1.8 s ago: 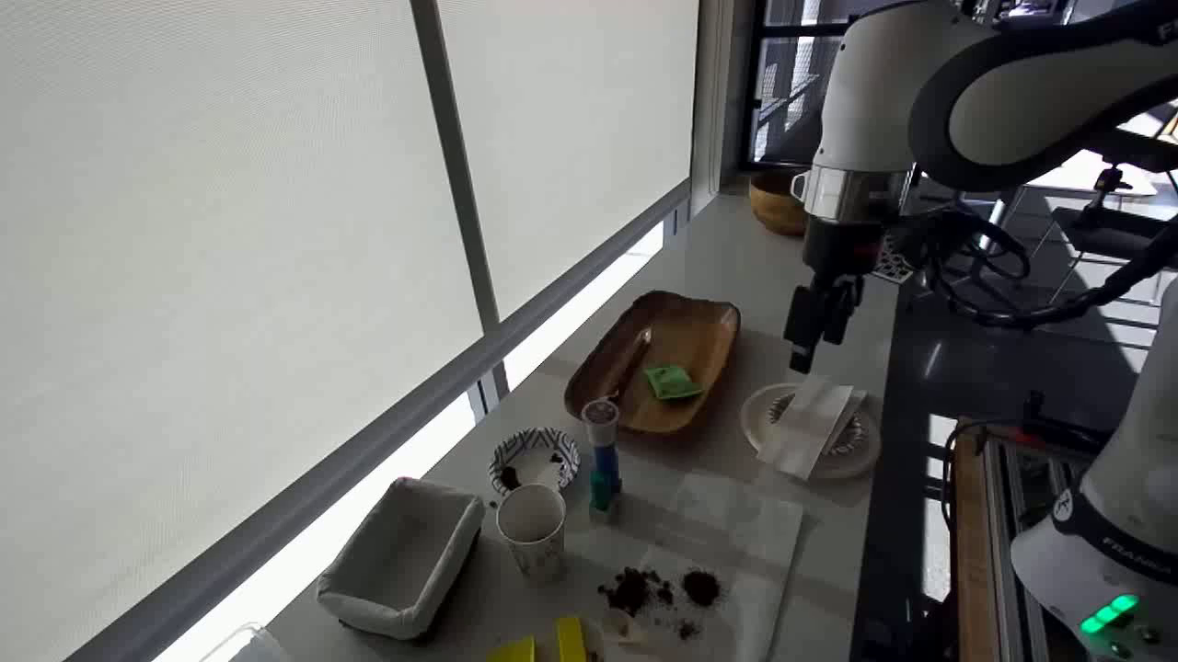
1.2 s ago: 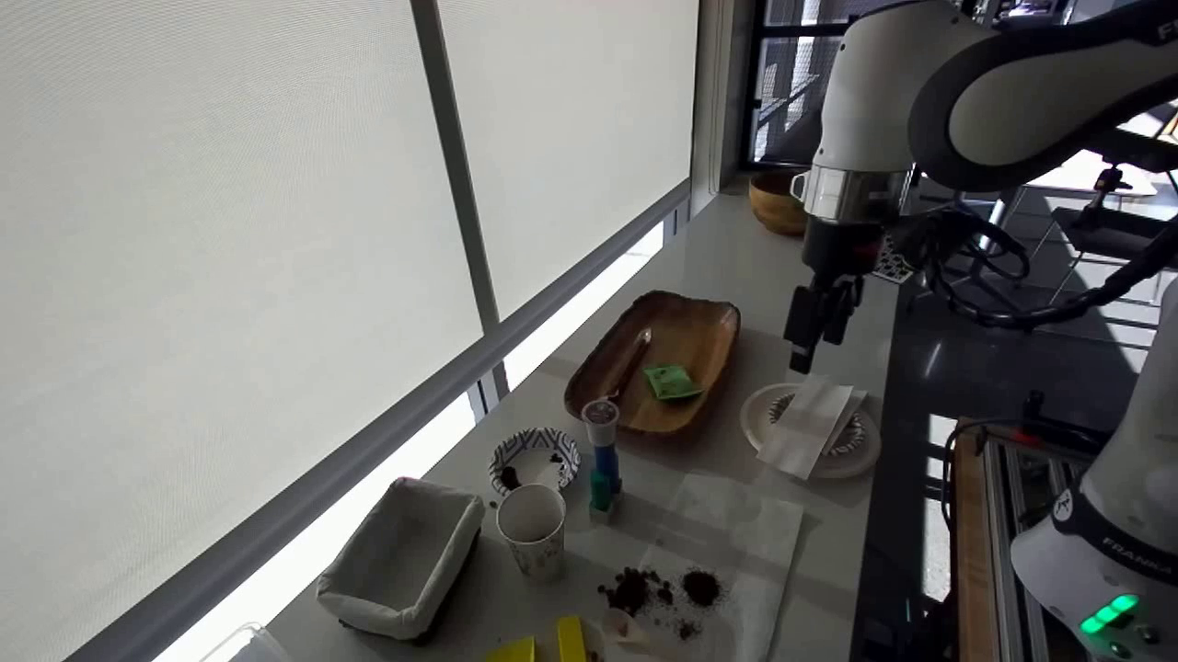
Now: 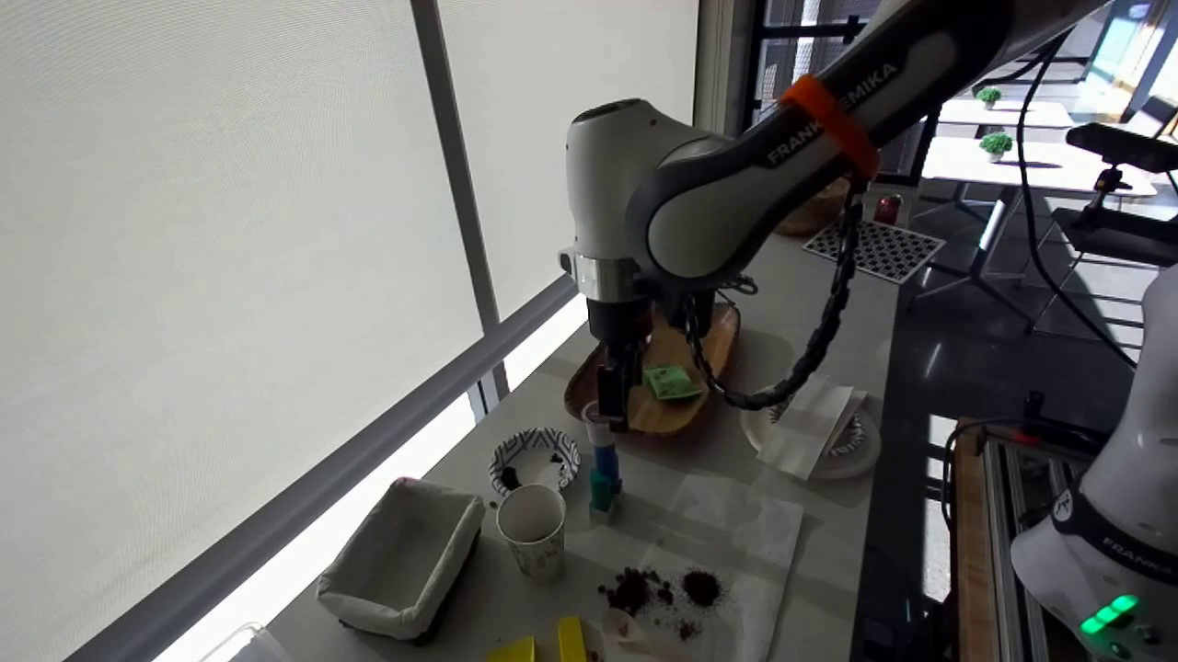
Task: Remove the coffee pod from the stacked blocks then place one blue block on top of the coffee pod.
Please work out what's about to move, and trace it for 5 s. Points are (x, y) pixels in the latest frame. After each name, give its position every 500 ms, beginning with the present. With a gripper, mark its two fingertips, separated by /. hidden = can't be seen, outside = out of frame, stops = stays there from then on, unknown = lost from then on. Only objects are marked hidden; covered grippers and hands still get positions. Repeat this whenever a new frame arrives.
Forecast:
white coffee pod: (600, 421) (600, 422) (600, 424) (605, 426) (618, 428) (646, 439) (722, 483) (728, 505) stops
gripper: (634, 384)/(621, 428) (604, 391)/(592, 434) (605, 405)/(597, 431) (606, 401)/(598, 431) (604, 396)/(597, 421) (653, 407)/(652, 431) (721, 456)/(721, 483) (735, 479)/(730, 507) (724, 484)/(713, 516) (689, 426)/(667, 467) (655, 401)/(631, 439)

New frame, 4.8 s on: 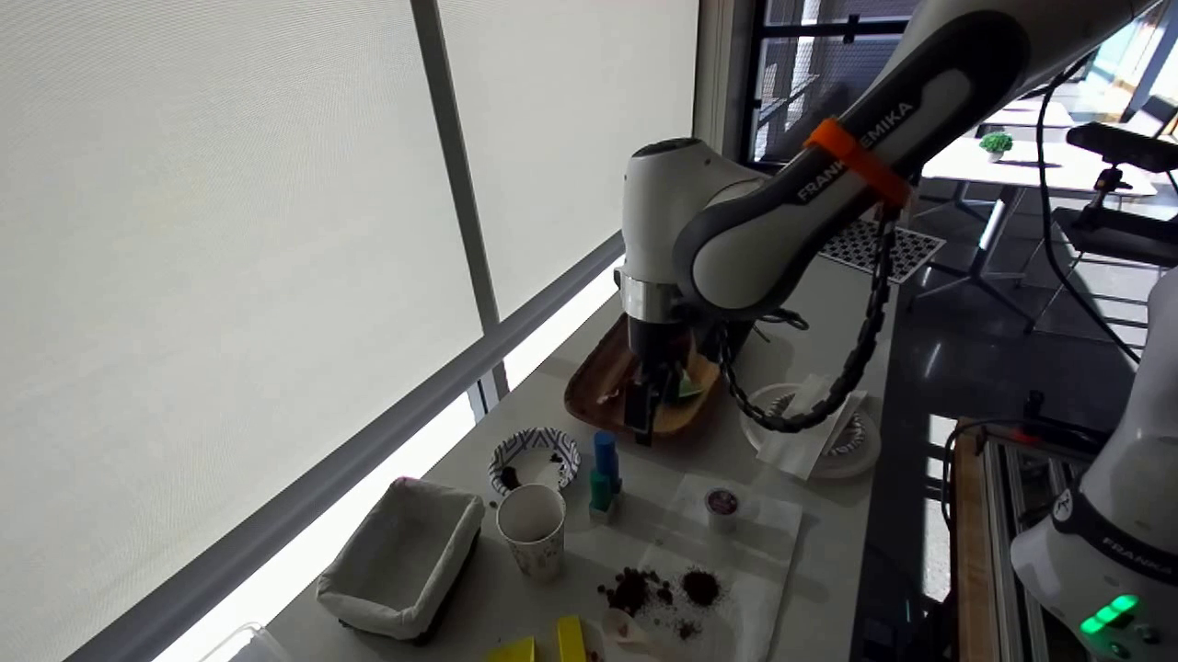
blue cylindrical block: (606, 451) (606, 451) (606, 451) (606, 451) (606, 451) (606, 451) (606, 451) (606, 451) (659, 463) (717, 477) (753, 502)
gripper: (670, 402)/(646, 441) (634, 413)/(610, 452) (611, 425)/(591, 461) (601, 425)/(585, 456) (603, 421)/(585, 452) (607, 426)/(591, 456) (617, 431)/(603, 457) (617, 438)/(609, 453) (623, 422)/(615, 438) (713, 427)/(708, 444) (771, 480)/(770, 500)

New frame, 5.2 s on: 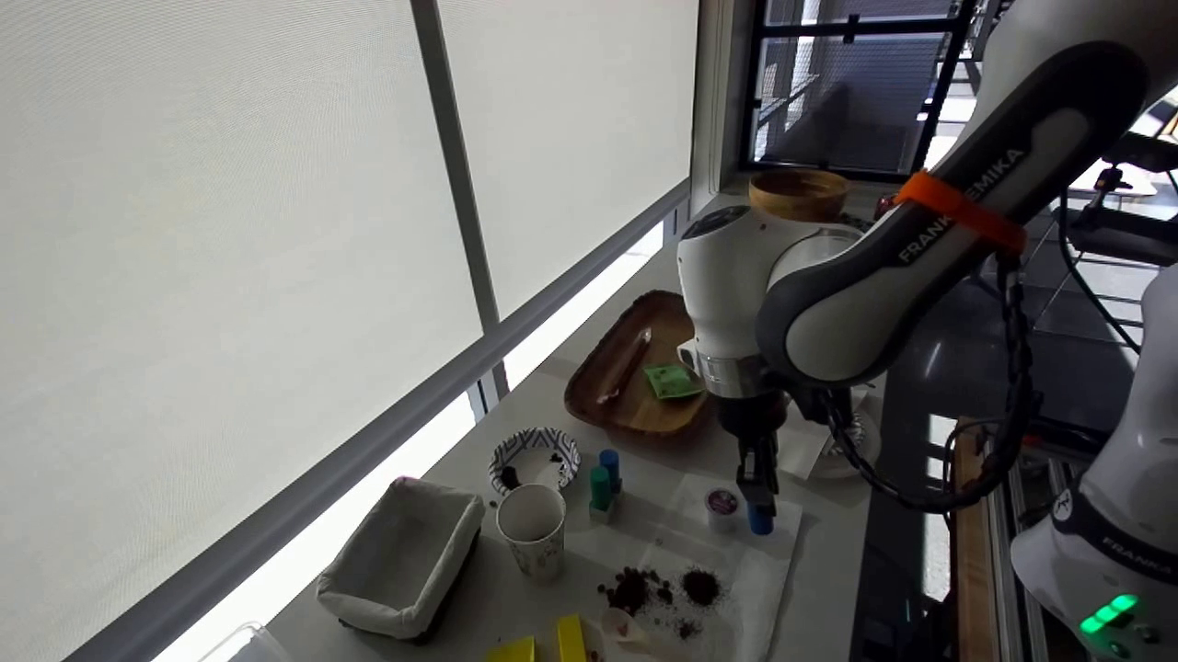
blue cylindrical block: (760, 515) (753, 508) (744, 496) (741, 491) (735, 492) (729, 492) stops
gripper: (770, 492)/(768, 511) (765, 490)/(759, 507) (757, 481)/(749, 497) (756, 476)/(747, 491) (749, 475)/(740, 490) (743, 473)/(734, 488) (736, 473)/(727, 488) (735, 477)/(726, 492) (739, 472)/(724, 496) (738, 454)/(711, 495) (712, 423)/(686, 463)

